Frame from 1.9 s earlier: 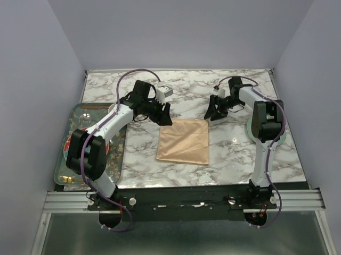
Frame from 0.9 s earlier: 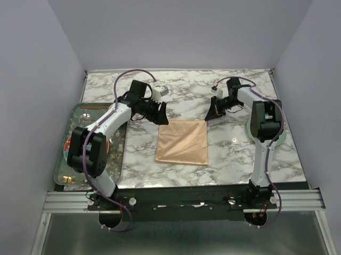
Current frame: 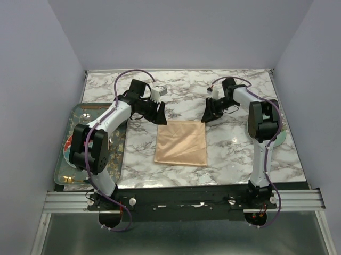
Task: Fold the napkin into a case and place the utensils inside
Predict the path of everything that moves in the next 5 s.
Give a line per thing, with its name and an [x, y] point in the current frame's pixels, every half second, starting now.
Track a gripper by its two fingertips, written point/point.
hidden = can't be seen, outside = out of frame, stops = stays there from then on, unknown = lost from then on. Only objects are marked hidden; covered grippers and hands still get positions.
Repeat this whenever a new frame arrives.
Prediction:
peach satin napkin: [181, 143] [181, 143] [181, 144] [180, 145] [181, 146] [183, 151] [183, 152] [183, 152] [183, 153] [183, 154] [183, 156]
robot's left gripper: [161, 119]/[167, 123] [160, 118]/[165, 122] [154, 114]/[160, 116] [150, 113]/[157, 115] [148, 113]/[156, 115] [148, 114]/[154, 116] [159, 114]/[165, 119] [167, 118]/[168, 126] [170, 126]/[168, 132] [169, 133]/[168, 134] [166, 138]/[166, 138]
robot's right gripper: [202, 121]/[205, 122] [203, 121]/[203, 121] [200, 125]/[200, 125] [195, 129]/[195, 129] [196, 136]/[196, 136] [202, 151]/[202, 151] [205, 153]/[205, 153] stops

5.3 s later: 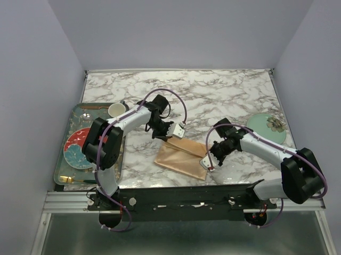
peach satin napkin: [183, 157] [182, 156] [180, 151] [180, 147] [181, 148] [180, 149] [180, 150] [180, 150] stops
robot's left gripper: [167, 141]/[167, 141] [164, 145]/[164, 145] [158, 134]/[158, 138] [171, 125]/[172, 127] [170, 138]/[170, 138] [169, 138]/[170, 140] [172, 135]/[172, 137] [169, 142]/[170, 142] stops
robot's right gripper: [208, 157]/[208, 157] [206, 156]/[206, 156] [203, 147]/[203, 147] [203, 145]/[203, 145] [203, 145]/[203, 145] [203, 145]/[203, 145] [204, 149]/[204, 149] [206, 146]/[203, 143] [211, 136]/[210, 129] [202, 123]/[204, 123] [198, 136]/[200, 137]

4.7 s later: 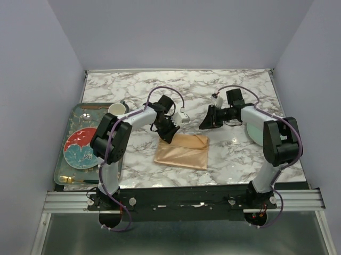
robot's left gripper: [170, 142]/[171, 143] [171, 143]/[171, 144] [172, 139]/[174, 140] [191, 138]/[192, 137] [181, 140]/[183, 138] [175, 143]/[177, 141] [182, 133]/[182, 133] [182, 145]/[182, 145] [180, 144]/[180, 144] [178, 137]/[178, 137] [172, 131]/[175, 135]
robot's right gripper: [199, 128]/[201, 128] [198, 139]/[200, 140] [199, 140]/[200, 141] [198, 139]/[199, 140] [197, 136]/[199, 137] [198, 136]/[200, 137] [198, 136]/[200, 136] [195, 129]/[198, 130] [197, 143]/[200, 145] [196, 134]/[198, 136] [197, 138]/[199, 139]

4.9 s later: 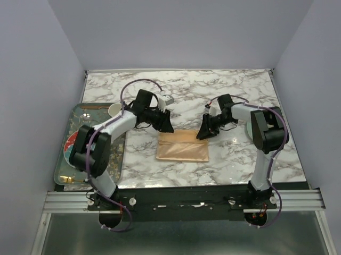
peach satin napkin: [183, 145] [183, 145] [183, 145] [184, 146] [184, 146] [183, 145] [185, 146] [185, 141] [184, 137] [183, 139] [182, 148]
robot's left gripper: [172, 129]/[174, 131] [173, 157]/[173, 164] [179, 158]/[179, 158] [184, 149]/[184, 149] [178, 159]/[178, 161] [180, 156]/[179, 158] [181, 156]/[181, 156] [183, 146]/[183, 146] [183, 137]/[183, 137] [180, 142]/[180, 142] [180, 154]/[180, 154]
robot's right gripper: [197, 138]/[199, 139] [197, 139]/[199, 139] [197, 139]/[199, 139] [197, 139]/[200, 139] [198, 139]/[200, 139] [198, 139]/[200, 139] [198, 139]/[200, 139] [198, 139]/[200, 139] [198, 138]/[200, 138] [198, 137]/[199, 137] [196, 147]/[197, 146]

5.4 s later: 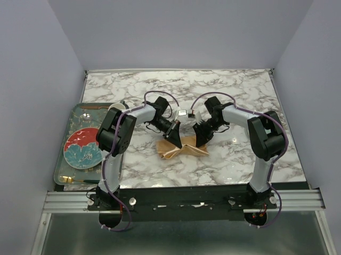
peach satin napkin: [182, 147] [181, 146] [180, 146] [180, 146] [180, 146] [180, 146] [180, 145] [181, 143] stops
robot's left gripper: [182, 147]/[182, 147] [177, 146]/[177, 146] [176, 146]/[176, 146] [176, 146]/[176, 146] [176, 146]/[176, 146] [176, 145]/[176, 145] [173, 132]/[174, 132] [163, 129]/[166, 131] [163, 136]/[166, 139] [161, 141]/[165, 143] [164, 138]/[164, 138]
robot's right gripper: [196, 147]/[198, 145] [196, 145]/[197, 144] [199, 131]/[203, 125] [193, 138]/[193, 127] [193, 143]/[191, 134] [194, 142]/[194, 142] [195, 142]/[195, 142] [194, 135]/[194, 135] stops

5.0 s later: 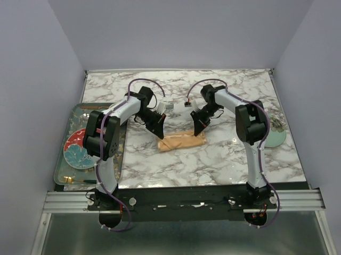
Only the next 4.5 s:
robot's left gripper: [164, 138]/[164, 138] [161, 136]/[161, 136] [161, 142]/[161, 142] [163, 142]/[163, 142] [161, 140]/[161, 140] [158, 129]/[161, 131] [177, 142]/[177, 142] [176, 147]/[176, 147] stops
robot's right gripper: [195, 135]/[195, 135] [195, 135]/[195, 135] [196, 145]/[196, 145] [197, 145]/[197, 145] [197, 140]/[197, 140] [197, 140]/[197, 140] [197, 140]/[197, 140] [196, 133]/[200, 130] [185, 144]/[188, 146] [185, 152]/[187, 153]

